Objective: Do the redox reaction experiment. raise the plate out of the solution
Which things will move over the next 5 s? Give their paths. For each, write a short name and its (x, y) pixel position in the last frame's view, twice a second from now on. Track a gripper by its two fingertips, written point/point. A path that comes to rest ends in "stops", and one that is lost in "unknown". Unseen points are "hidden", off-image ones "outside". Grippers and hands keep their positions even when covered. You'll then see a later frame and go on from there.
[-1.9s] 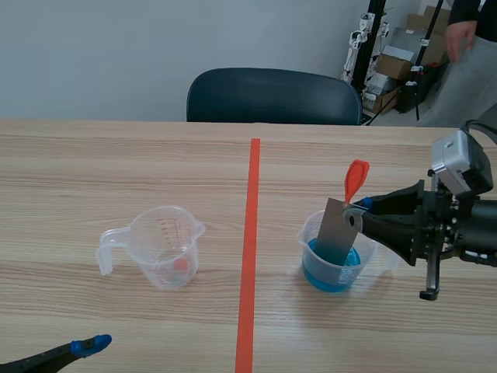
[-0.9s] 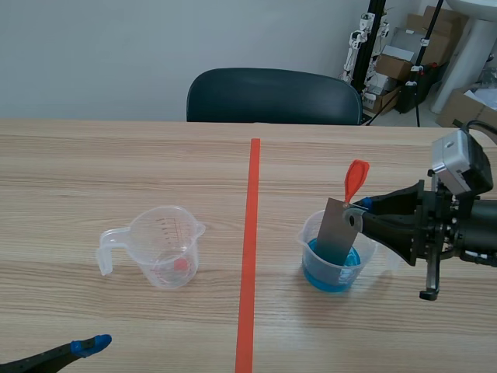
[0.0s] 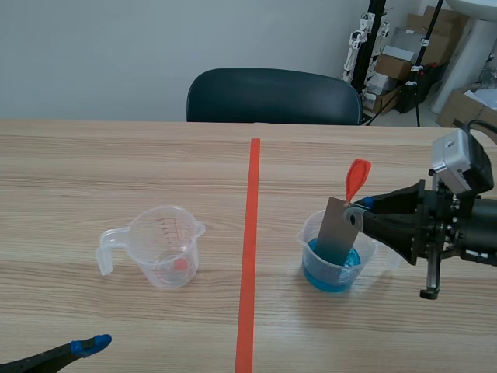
metal plate with orange handle: (340, 220) (346, 221) (358, 205) (379, 173) (396, 151) (396, 143) (391, 113) (381, 116) (374, 120) stops
robot's left gripper: (99, 348)/outside (99, 348)/outside (99, 348)/outside (99, 348)/outside (62, 347)/outside outside outside outside outside (53, 180)/(53, 180) (96, 157)/(96, 157)
robot's right gripper: (352, 213)/(353, 212) (360, 214)/(360, 213) (373, 195)/(373, 195) (400, 160)/(400, 159) (426, 130)/(426, 129) (422, 124)/(422, 124) (412, 89)/(413, 89) (400, 91)/(400, 91) (393, 97)/(393, 97) stops

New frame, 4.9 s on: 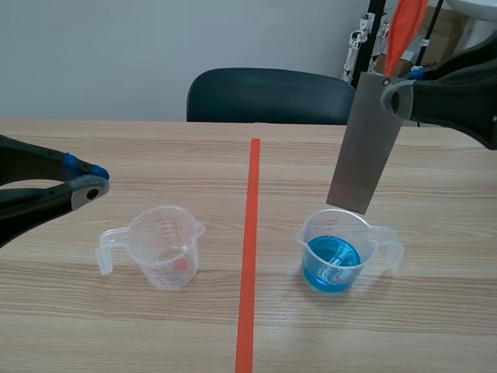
robot's left gripper: (90, 170)/(90, 170) (147, 160)/(147, 160) (184, 162)/(184, 162) (217, 170)/(217, 170) (221, 169)/(221, 169) (221, 169)/(221, 169) (231, 159)/(231, 159) (245, 165)/(245, 165) stops

